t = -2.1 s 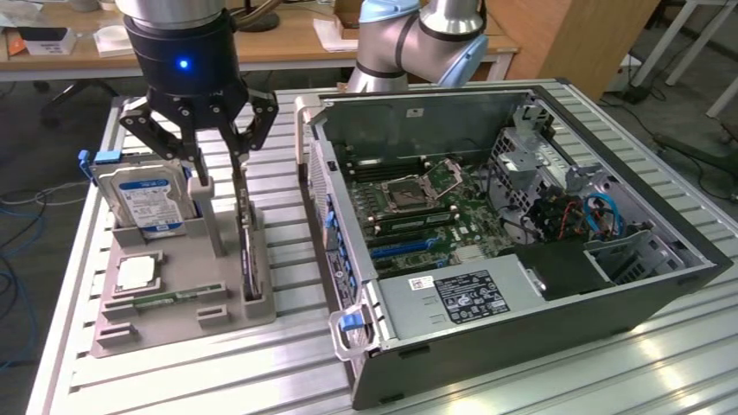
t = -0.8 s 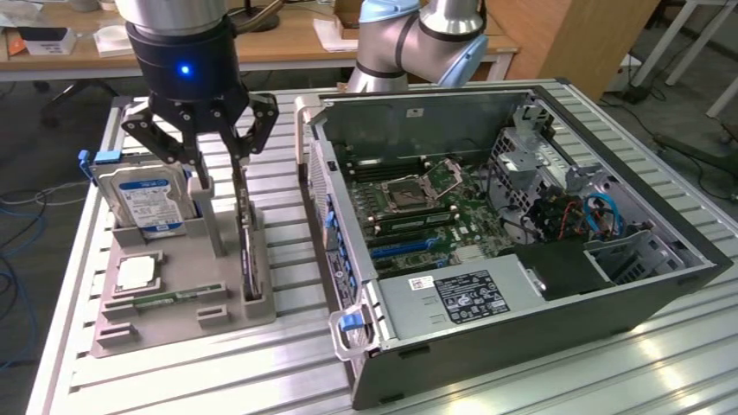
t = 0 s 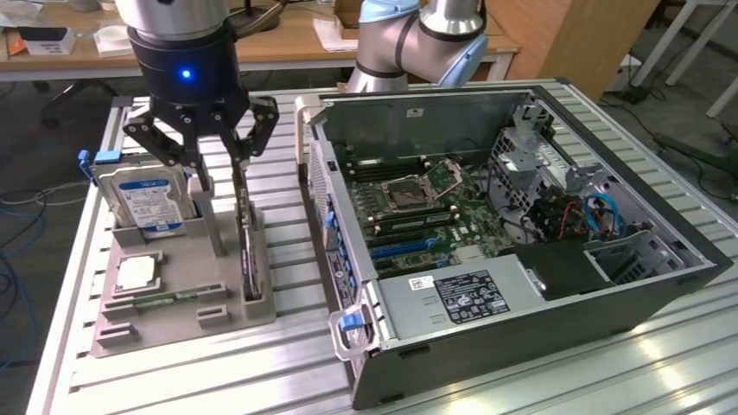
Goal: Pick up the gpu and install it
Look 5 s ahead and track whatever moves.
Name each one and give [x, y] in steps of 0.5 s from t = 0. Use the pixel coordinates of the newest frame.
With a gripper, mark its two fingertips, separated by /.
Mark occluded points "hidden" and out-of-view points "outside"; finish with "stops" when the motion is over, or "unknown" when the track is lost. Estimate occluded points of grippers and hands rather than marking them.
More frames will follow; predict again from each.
gripper: [239, 186]/[209, 190] [239, 187]/[210, 191] [239, 189]/[210, 192] [240, 190]/[210, 194] [240, 192]/[211, 196] [240, 193]/[211, 197] [241, 195]/[212, 199] [241, 196]/[212, 200] stops

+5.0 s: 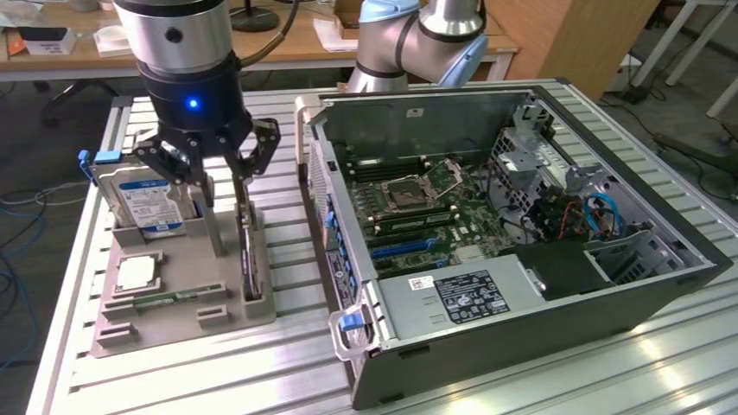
gripper: [242, 202]/[213, 206] [242, 203]/[214, 207] [242, 205]/[214, 209] [243, 207]/[215, 211] [243, 209]/[215, 213] [243, 210]/[215, 214] [244, 212]/[216, 216] [244, 213]/[216, 218] stops

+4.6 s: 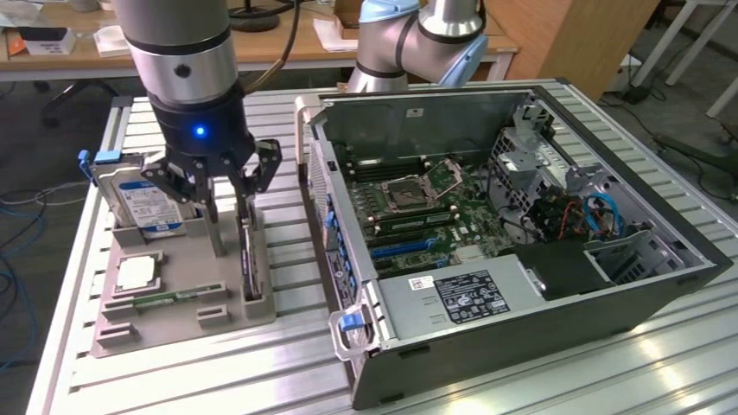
gripper: [244, 217]/[217, 221] [245, 218]/[218, 222] [245, 220]/[218, 224] [246, 224]/[219, 228] [247, 226]/[221, 230] [249, 227]/[223, 231] [251, 229]/[225, 233] stops

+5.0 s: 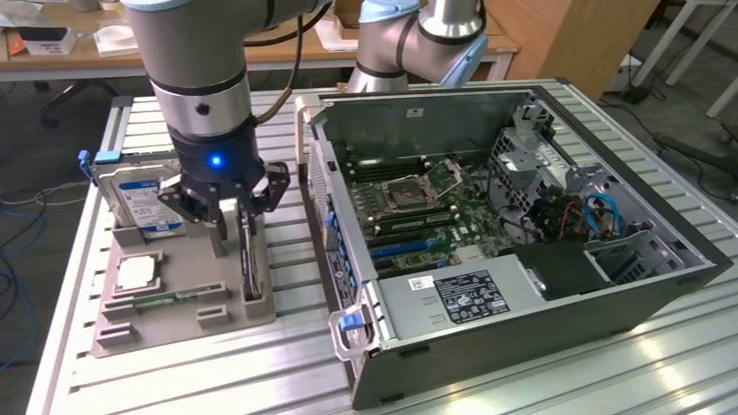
gripper: [252, 233]/[226, 238] [253, 236]/[227, 241] [253, 239]/[228, 243] [255, 241]/[229, 245] [255, 242]/[230, 247] [256, 243]/[230, 248] [256, 245]/[231, 249] [256, 246]/[231, 250] stops

